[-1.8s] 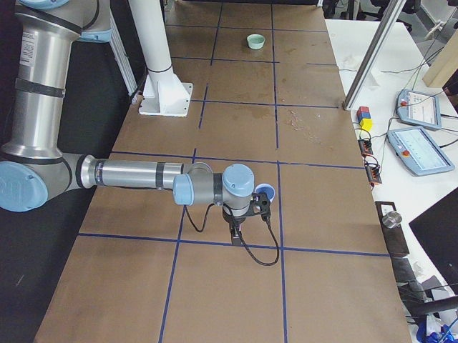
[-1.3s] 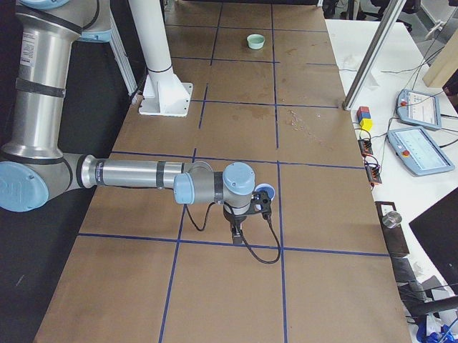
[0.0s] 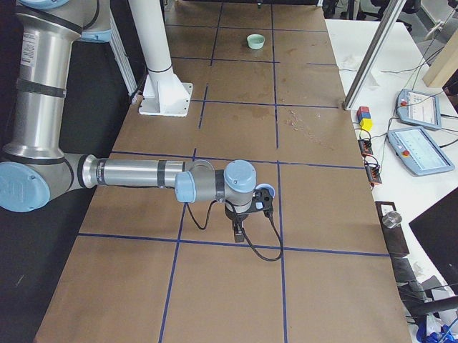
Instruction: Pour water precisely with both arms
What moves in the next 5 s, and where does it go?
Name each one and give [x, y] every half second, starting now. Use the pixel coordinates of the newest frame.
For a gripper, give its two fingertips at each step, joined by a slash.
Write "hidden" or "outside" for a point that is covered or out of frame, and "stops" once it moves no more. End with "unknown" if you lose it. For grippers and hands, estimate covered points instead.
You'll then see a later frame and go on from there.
pale green bowl: [255, 41] [255, 41] [255, 41] [256, 42] [257, 44] [264, 45] [269, 55] [264, 75] [258, 93] [258, 96] [258, 98]
robot's left gripper: [263, 1]/[261, 7] [259, 21]/[259, 26] [256, 31]/[257, 36] [255, 37]/[256, 40] [256, 40]/[256, 40] [263, 42]/[263, 42] [269, 52]/[269, 52] [261, 75]/[261, 76] [256, 92]/[256, 92] [255, 95]/[255, 96] [256, 90]/[259, 95]

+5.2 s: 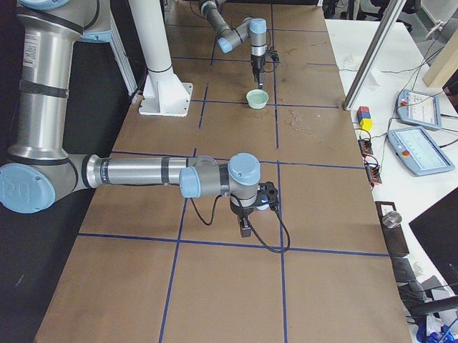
robot's left gripper: [258, 82]/[261, 88] [259, 63]/[261, 70] [260, 59]/[261, 65] stops
robot's right gripper: [239, 209]/[244, 232] [242, 202]/[247, 225] [251, 186]/[254, 208] [252, 174]/[254, 195] [246, 177]/[247, 196] [244, 190]/[246, 208] [247, 192]/[248, 210] [250, 195]/[252, 213] [254, 193]/[256, 211] [258, 192]/[259, 210] [266, 193]/[267, 211]

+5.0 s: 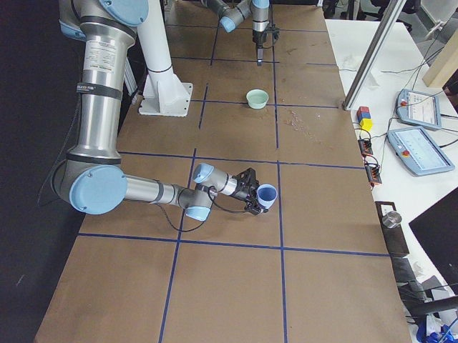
light blue cup: [266, 197] [268, 195] [271, 194] [276, 180] [283, 158] [287, 136] [283, 113] [277, 105] [270, 98] [268, 94] [268, 92]
robot's right gripper: [266, 193]/[267, 211] [269, 193]/[270, 211] [272, 193]/[273, 208] [274, 177]/[278, 191] [280, 159]/[286, 170] [287, 136]/[294, 145] [282, 113]/[289, 120] [271, 104]/[278, 106] [268, 103]/[276, 99] [268, 101]/[275, 93] [268, 98]/[275, 88]

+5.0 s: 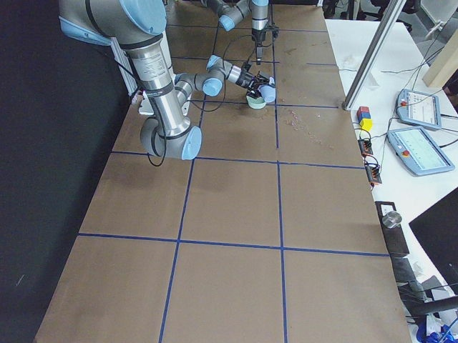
robot's right gripper: [268, 98]/[275, 88] [268, 99]/[274, 88] [268, 100]/[274, 88] [267, 100]/[274, 88] [267, 100]/[273, 88] [267, 100]/[274, 88] [267, 98]/[274, 87] [267, 95]/[273, 86] [265, 88]/[272, 84] [268, 85]/[274, 85] [270, 92]/[275, 94]

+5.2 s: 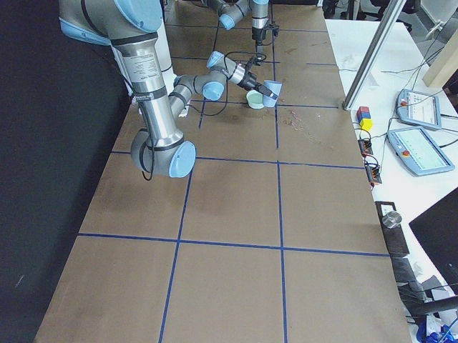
light blue cup: [271, 94] [272, 107] [273, 125] [273, 145] [273, 164] [273, 171] [272, 177] [271, 182] [271, 183] stops
robot's right gripper: [271, 96]/[277, 99] [272, 108]/[277, 112] [273, 125]/[277, 132] [273, 148]/[277, 158] [275, 164]/[279, 175] [274, 169]/[278, 181] [273, 174]/[277, 187] [272, 181]/[275, 194] stops

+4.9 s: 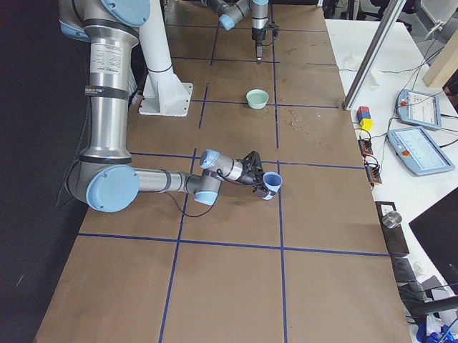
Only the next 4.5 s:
robot's right gripper: [271, 179]/[275, 194] [269, 182]/[272, 199] [266, 183]/[269, 200] [262, 182]/[265, 199] [250, 185]/[254, 203] [237, 190]/[241, 209] [234, 195]/[239, 216] [240, 206]/[246, 229] [247, 217]/[250, 242] [244, 226]/[248, 251]

